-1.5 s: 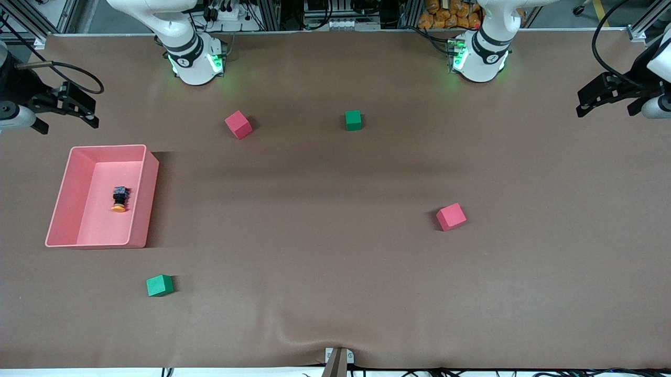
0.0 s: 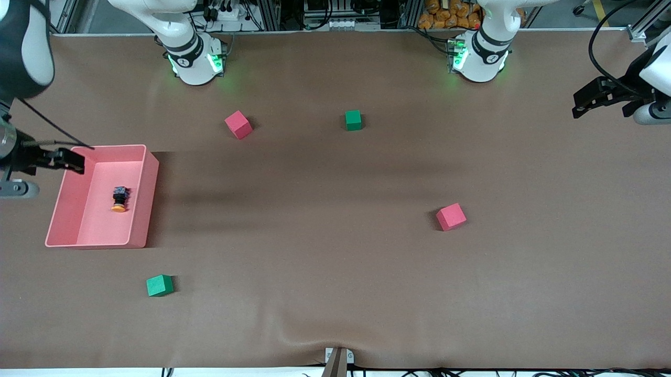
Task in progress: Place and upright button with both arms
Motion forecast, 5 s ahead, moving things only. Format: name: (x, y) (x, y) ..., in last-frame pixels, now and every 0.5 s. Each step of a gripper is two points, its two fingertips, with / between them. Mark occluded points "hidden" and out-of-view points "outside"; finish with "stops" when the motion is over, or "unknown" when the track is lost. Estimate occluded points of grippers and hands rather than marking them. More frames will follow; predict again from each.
black push button with orange cap: (120, 199) (120, 199) (120, 199) (120, 199) (120, 199) (120, 199) (116, 201) (96, 201) (112, 206) (215, 216) (306, 211)
robot's left gripper: (577, 114)/(625, 112) (574, 115)/(621, 114) (570, 117)/(617, 116) (563, 119)/(608, 118) (559, 119)/(604, 119) (558, 119)/(604, 119) (554, 122)/(599, 121) (553, 123)/(597, 123) (552, 123)/(597, 123) (552, 121)/(596, 121) (544, 125)/(586, 125)
robot's right gripper: (36, 170)/(81, 169) (38, 191)/(76, 190) (70, 193)/(101, 190) (88, 197)/(116, 194) (104, 198)/(129, 196) (111, 200)/(129, 198) (110, 202)/(121, 201) (90, 203)/(101, 201) (104, 208)/(117, 206) (208, 218)/(222, 219) (300, 211)/(312, 211)

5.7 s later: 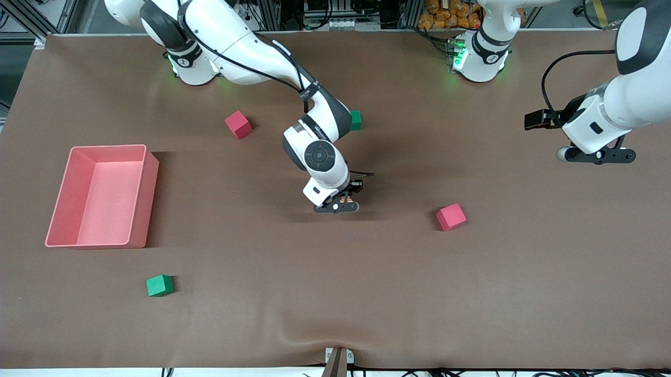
robot's left gripper: (529, 126)/(567, 127) (525, 127)/(563, 127) (497, 133)/(534, 135) (435, 147)/(471, 143) (388, 166)/(420, 160) (362, 175)/(392, 170) (346, 183)/(375, 178) (339, 187)/(366, 183) (337, 186)/(364, 183) (336, 186)/(360, 183) (337, 186)/(359, 184)
robot's right gripper: (339, 193)/(350, 193) (334, 194)/(359, 192) (303, 224)/(333, 226) (205, 220)/(239, 231) (111, 190)/(145, 204) (42, 143)/(83, 153) (43, 124)/(83, 132) (43, 129)/(85, 134) (40, 129)/(82, 134) (38, 129)/(82, 133) (33, 130)/(79, 132)

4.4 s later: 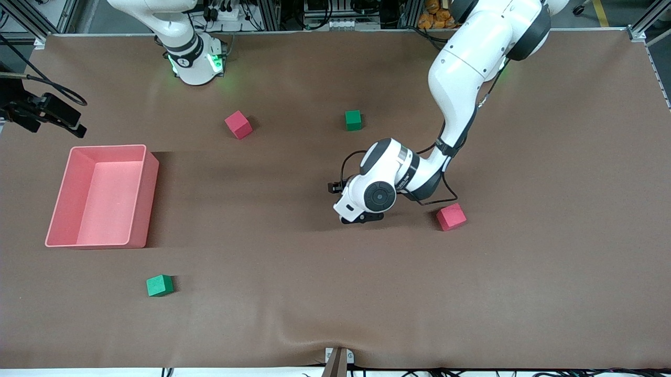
black push button with orange cap: hidden hidden (348, 192) (348, 192) (348, 192) (348, 192) hidden hidden hidden (311, 198) (309, 204)
robot's left gripper: (335, 186)/(361, 183) (337, 185)/(359, 184) (337, 187)/(358, 186) (337, 190)/(356, 188) (340, 190)/(354, 188) (341, 190)/(353, 189) (338, 194)/(350, 192) (336, 201)/(349, 198) (316, 197)/(329, 194) (300, 199)/(313, 197) (301, 208)/(314, 207)

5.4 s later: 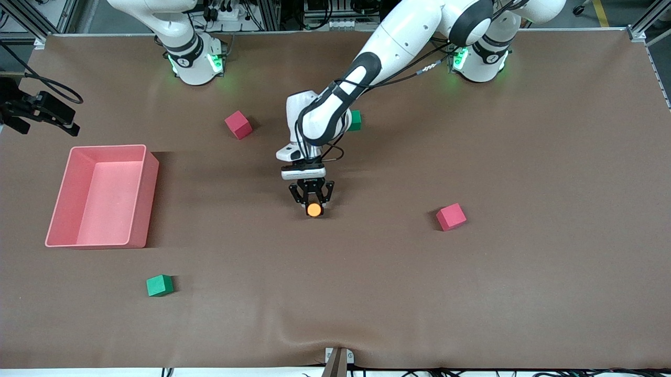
robot's left gripper: (309, 215)/(321, 214) (311, 219)/(323, 218) (301, 209)/(327, 207) (285, 170)/(312, 164) (292, 147)/(324, 140) (371, 152)/(412, 146) (463, 164)/(508, 163) (523, 161)/(570, 159) (542, 148)/(589, 146) (549, 135)/(596, 131) (572, 126)/(619, 121)

